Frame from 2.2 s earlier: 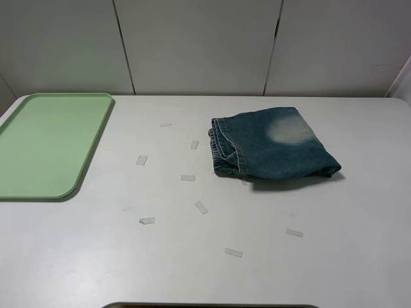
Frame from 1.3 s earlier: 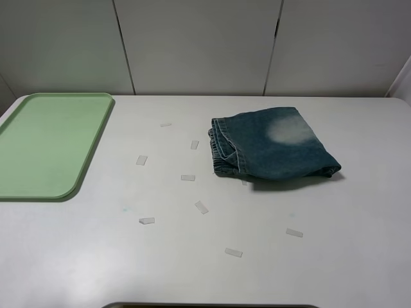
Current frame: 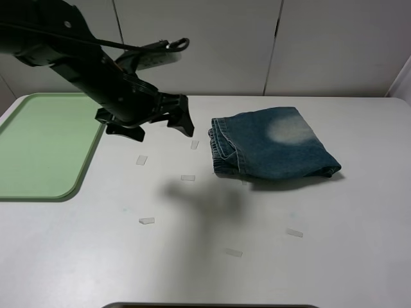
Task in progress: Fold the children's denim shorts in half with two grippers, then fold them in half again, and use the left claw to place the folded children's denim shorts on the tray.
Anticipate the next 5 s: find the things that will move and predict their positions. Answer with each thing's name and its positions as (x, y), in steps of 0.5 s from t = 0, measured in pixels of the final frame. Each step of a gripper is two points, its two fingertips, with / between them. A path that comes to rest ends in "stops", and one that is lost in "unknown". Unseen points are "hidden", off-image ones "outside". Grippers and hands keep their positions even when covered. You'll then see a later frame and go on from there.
folded blue denim shorts: (271, 144) (271, 144) (271, 144) (271, 144) (278, 144) (279, 144) (276, 144) (229, 152) (182, 141) (138, 137) (98, 134)
left black gripper: (142, 140)/(191, 135) (179, 145)/(226, 142) (193, 153)/(239, 150) (206, 161)/(250, 157) (222, 162)/(249, 158) (232, 163)/(238, 162) (230, 163)/(235, 162) (185, 149)/(190, 148) (141, 126)/(146, 124) (98, 121)/(103, 120) (56, 118)/(61, 117)

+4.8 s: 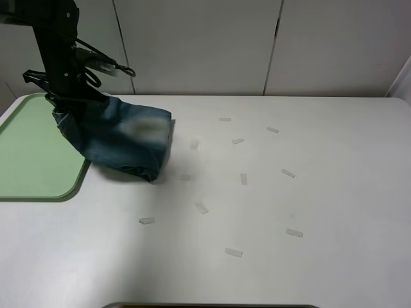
folded blue denim shorts: (116, 135) (81, 131) (58, 123) (53, 118) (45, 120) (42, 124) (40, 128) stops
left black gripper: (75, 119)/(80, 117) (37, 118)/(42, 116) (12, 115)/(17, 113) (8, 111)/(13, 110) (2, 112)/(6, 110) (0, 113)/(9, 111) (0, 114)/(17, 111) outside outside outside outside

